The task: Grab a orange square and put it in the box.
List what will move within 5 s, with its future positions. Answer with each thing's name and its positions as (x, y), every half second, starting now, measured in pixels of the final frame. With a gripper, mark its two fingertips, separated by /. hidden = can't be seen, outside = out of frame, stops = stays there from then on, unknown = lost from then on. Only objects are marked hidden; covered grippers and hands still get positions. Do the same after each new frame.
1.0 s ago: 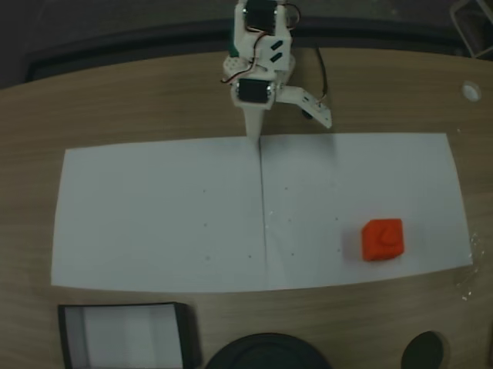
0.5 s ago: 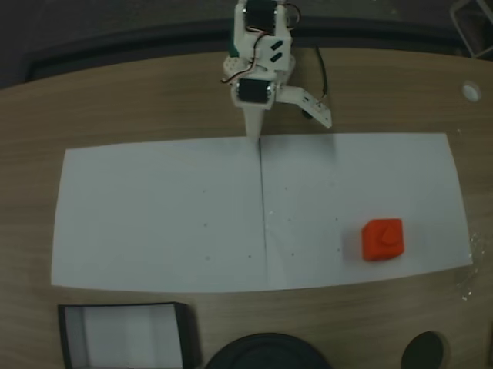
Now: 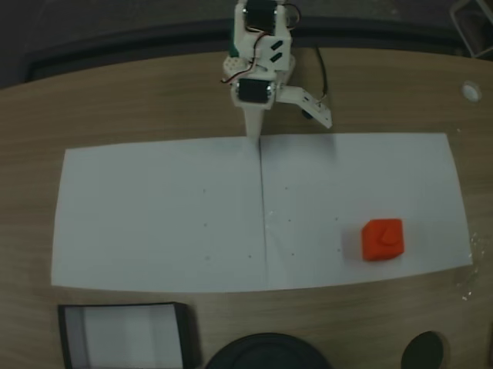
orange cube: (383, 239) (383, 239) (383, 239) (383, 239) (383, 239) (382, 239) (341, 252) (244, 288) (140, 309) (130, 327) (136, 340)
gripper: (251, 157)/(251, 157) (272, 163)/(272, 162) (320, 141)/(308, 144) (374, 211)/(351, 186) (407, 227)/(369, 190) (392, 252)/(359, 213) (389, 256)/(374, 237) (277, 320)/(272, 293) (83, 315)/(101, 299) (103, 341)/(116, 325) (105, 341)/(127, 314)

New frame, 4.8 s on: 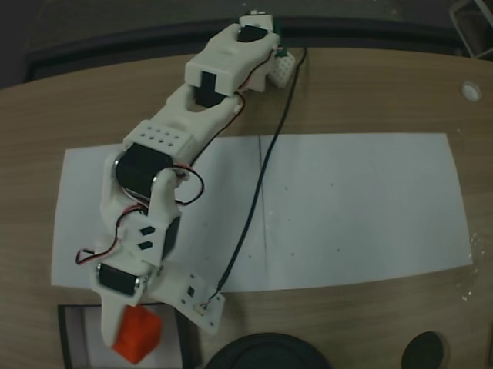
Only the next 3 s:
orange cube: (134, 334) (138, 351) stops
gripper: (104, 342)/(122, 321) (112, 328)/(130, 305) (158, 223)/(161, 222) (284, 16)/(284, 20) (263, 25)/(262, 28) (246, 114)/(245, 116) (270, 160)/(270, 159)

